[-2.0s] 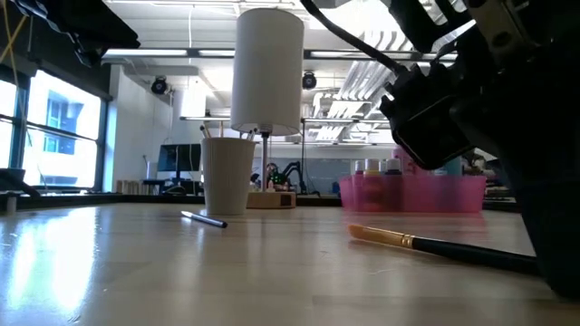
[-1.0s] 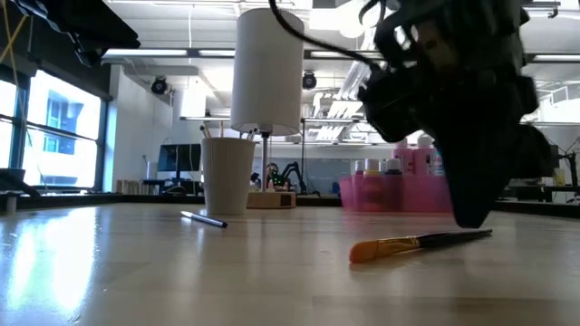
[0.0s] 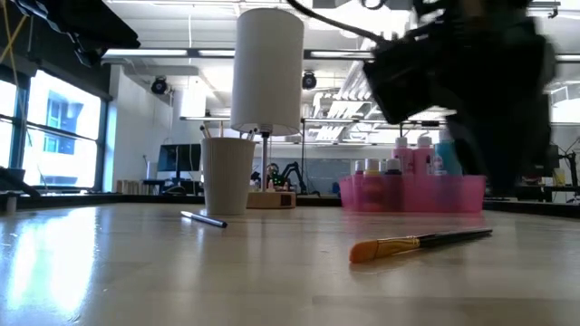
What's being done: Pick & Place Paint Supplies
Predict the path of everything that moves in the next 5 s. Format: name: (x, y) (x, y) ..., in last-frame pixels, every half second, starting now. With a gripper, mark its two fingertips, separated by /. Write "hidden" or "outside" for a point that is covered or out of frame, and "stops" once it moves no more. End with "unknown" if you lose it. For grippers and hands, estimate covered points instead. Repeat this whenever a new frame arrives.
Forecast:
orange-bristled paintbrush: (420, 243) (420, 243) (416, 242) (409, 240) (405, 238) (413, 234) (424, 234) (430, 234) stops
robot's right gripper: (483, 175)/(483, 175) (476, 220)/(476, 221) (415, 217)/(416, 217) (451, 236)/(451, 236) (389, 237)/(389, 237) (361, 232)/(362, 232) (368, 236)/(369, 236) (320, 135)/(320, 135) (292, 120)/(294, 127) (300, 154)/(304, 165) (300, 188)/(303, 194)

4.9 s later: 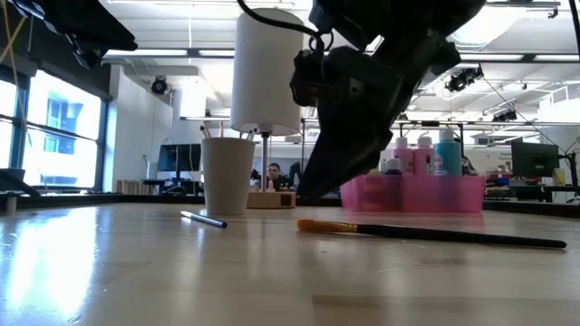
orange-bristled paintbrush: (431, 235) (431, 235) (400, 227) (388, 202) (349, 124) (306, 44) (291, 11) (290, 4) stops
robot's left gripper: (137, 47)/(134, 40) (136, 49)/(134, 43) (135, 52)/(133, 45) (135, 52)/(133, 45) (135, 52)/(134, 45) (153, 20)/(151, 12) outside outside outside outside outside
robot's right gripper: (301, 187)/(304, 194) (303, 216)/(306, 220) (308, 237)/(309, 237) (307, 218)/(307, 218) (274, 97)/(274, 97) outside outside outside stops

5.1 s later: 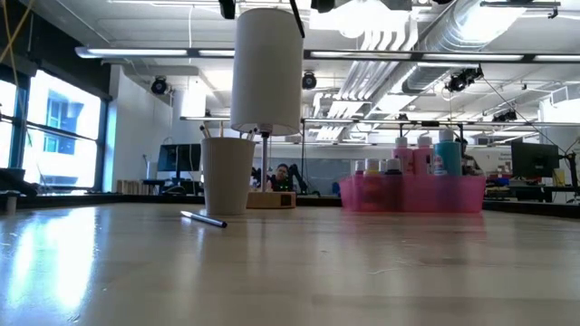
orange-bristled paintbrush: (291, 3) (280, 5) (237, 12) (232, 24) (230, 59) (231, 110) (233, 141) (233, 151) (234, 158) (235, 163) (235, 163)
robot's left gripper: outside outside outside (234, 17)/(234, 16) (231, 39)/(232, 38) (235, 87)/(236, 86) (241, 120)/(243, 120) (239, 122)/(245, 120) (239, 107)/(244, 104) (229, 55)/(233, 50) (218, 22)/(222, 17)

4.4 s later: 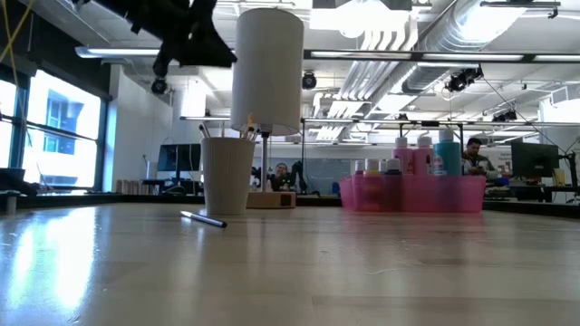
robot's left gripper: (232, 65)/(236, 60) (221, 26)/(225, 20) (206, 9)/(210, 3) outside outside outside (179, 19)/(180, 10) (159, 82)/(160, 79) (151, 104)/(151, 104) (134, 98)/(134, 98) (132, 168)/(132, 168)

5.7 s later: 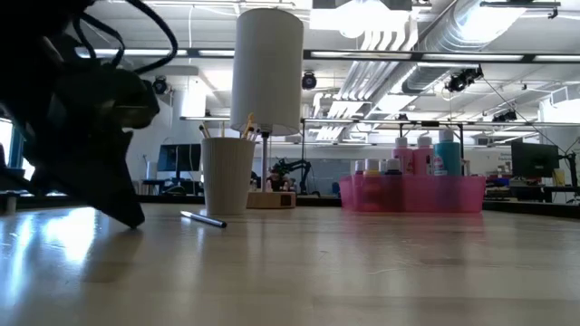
thin black paintbrush: (204, 219) (204, 219) (213, 219) (223, 218) (232, 217) (232, 217) (232, 217) (232, 217) (232, 217) (258, 218) (288, 218)
robot's left gripper: (143, 220)/(143, 220) (178, 226)/(178, 226) (250, 224)/(250, 224) (293, 132)/(293, 132) (222, 82)/(222, 82) (183, 32)/(183, 32) outside outside outside outside outside
robot's right gripper: outside outside outside outside outside/(362, 2) (312, 44)/(313, 58) (263, 100)/(267, 113) (258, 177)/(262, 184) (247, 215)/(252, 214) (282, 223)/(282, 223) (330, 233)/(330, 233)

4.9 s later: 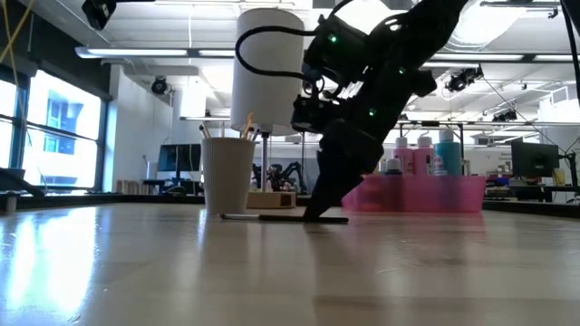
thin black paintbrush: (285, 218) (304, 218) (308, 218) (308, 218) (308, 218) (308, 218) (308, 218) (314, 217) (320, 216) (327, 216) (358, 216)
robot's left gripper: outside (154, 1)/(154, 1) (152, 2)/(152, 2) (146, 10)/(146, 10) (145, 11)/(145, 11) (150, 13)/(150, 13) (155, 14)/(155, 14) (157, 16)/(157, 16) (157, 16)/(157, 16) (155, 21)/(155, 21) (153, 22)/(153, 22)
robot's right gripper: (324, 236)/(324, 236) (343, 230)/(343, 230) (360, 229)/(359, 229) (365, 215)/(363, 214) (322, 192)/(323, 192) (305, 180)/(308, 181) (283, 178)/(285, 183) (306, 215)/(304, 217) (324, 226)/(324, 226) (344, 230)/(343, 230) (368, 228)/(368, 228)

